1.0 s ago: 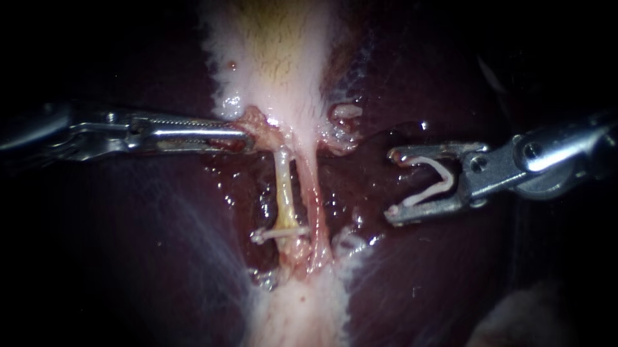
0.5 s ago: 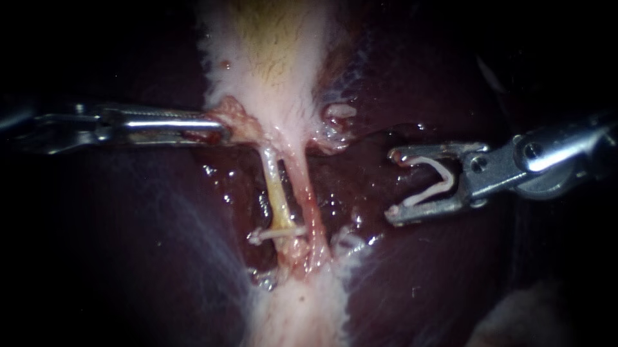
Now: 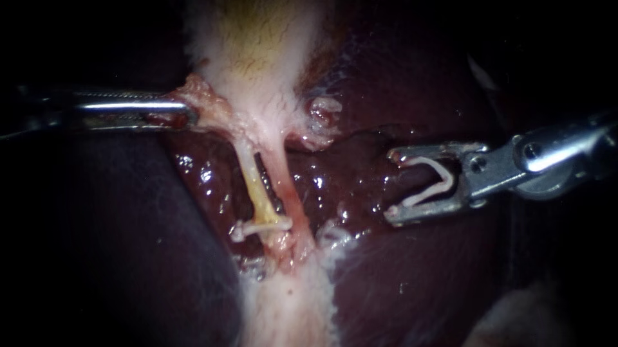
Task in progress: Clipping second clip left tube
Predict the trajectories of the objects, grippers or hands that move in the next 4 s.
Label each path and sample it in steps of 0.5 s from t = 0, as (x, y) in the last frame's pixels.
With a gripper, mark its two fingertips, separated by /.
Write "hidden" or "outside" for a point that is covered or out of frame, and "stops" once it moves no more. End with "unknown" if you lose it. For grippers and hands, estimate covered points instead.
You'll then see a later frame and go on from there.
white V-shaped surgical clip: (428, 181) (380, 214) (314, 226) (304, 216) (288, 210) (271, 223) (256, 246) (251, 262) (253, 260)
closed white surgical clip: (262, 228) (265, 229) (265, 229) (265, 229) (264, 229) (259, 232) (253, 247) (250, 260) (254, 258)
gallbladder with two tubes: (262, 98) (265, 100) (265, 100) (265, 100) (265, 100) (264, 102) (263, 107) stops
right gripper: (390, 155)/(387, 216) (342, 190)/(336, 251) (281, 204)/(274, 261) (276, 194)/(270, 246) (263, 188)/(258, 240) (241, 205)/(236, 257) (223, 229)/(220, 283) (216, 251)/(216, 294) (217, 256)/(219, 282)

